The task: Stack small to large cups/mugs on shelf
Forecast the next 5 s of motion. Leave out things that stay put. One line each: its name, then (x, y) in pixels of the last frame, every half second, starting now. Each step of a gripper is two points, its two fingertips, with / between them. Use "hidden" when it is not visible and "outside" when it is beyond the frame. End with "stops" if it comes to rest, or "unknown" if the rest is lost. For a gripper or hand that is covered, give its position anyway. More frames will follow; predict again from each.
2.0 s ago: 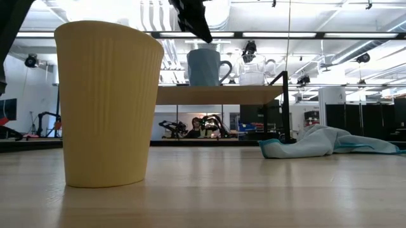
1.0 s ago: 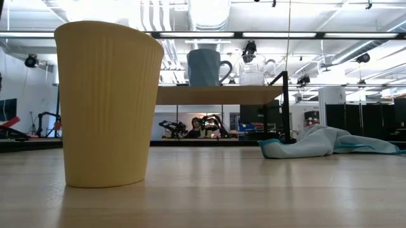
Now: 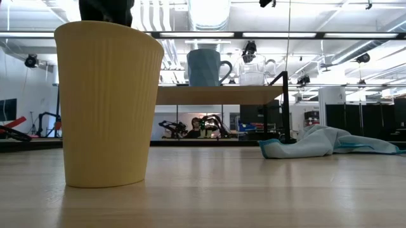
yellow ribbed cup: (108, 103) (108, 103) (108, 103) (108, 103) (111, 98) (106, 53) (122, 41) (139, 29) (146, 35) (149, 47) (153, 58)
robot's left gripper: outside (130, 34)/(131, 25) (129, 40)/(130, 31) (129, 51)/(131, 43) (128, 66)/(128, 62) (124, 20)/(124, 20) outside (138, 1)/(138, 1) (146, 26)/(146, 26) (148, 41)/(148, 41) (150, 45)/(150, 45)
robot's right gripper: (261, 5)/(262, 7) (262, 5)/(262, 7) (261, 5)/(262, 7) (261, 5)/(261, 7) (260, 4)/(260, 6) (258, 4)/(258, 5) (257, 3)/(258, 5) (252, 1)/(253, 3) outside/(250, 1) (248, 1)/(250, 4) (250, 10)/(251, 12)

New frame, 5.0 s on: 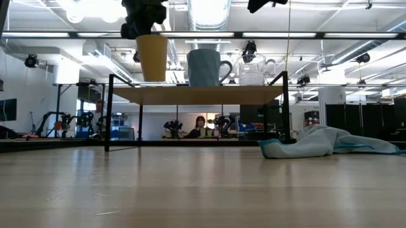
yellow ribbed cup: (153, 58) (154, 64) (155, 68) stops
robot's left gripper: (150, 45)/(150, 45) (148, 54)/(148, 54) (152, 59)/(152, 59) (153, 61)/(155, 60) (153, 55)/(155, 53) (146, 20)/(147, 17) outside outside outside outside outside
robot's right gripper: (250, 10)/(251, 12) (250, 13)/(251, 15) (250, 14)/(252, 16) (250, 14)/(252, 16) (250, 14)/(252, 16) (256, 8)/(257, 10) (262, 2)/(263, 4) outside outside outside outside/(316, 4)

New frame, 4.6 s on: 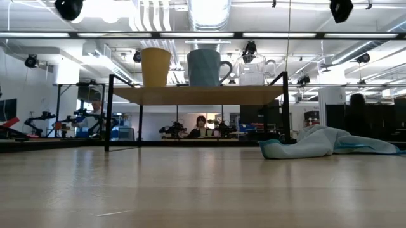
robot's left gripper: outside outside (85, 7)/(84, 3) (95, 15)/(94, 10) (101, 27)/(100, 23) (105, 37)/(104, 33) (105, 38)/(104, 35) (107, 43)/(106, 39) stops
robot's right gripper: outside outside/(318, 3) (323, 10)/(321, 14) (322, 16)/(320, 20) (322, 19)/(320, 23) (322, 19)/(320, 23) (319, 27)/(317, 30) stops

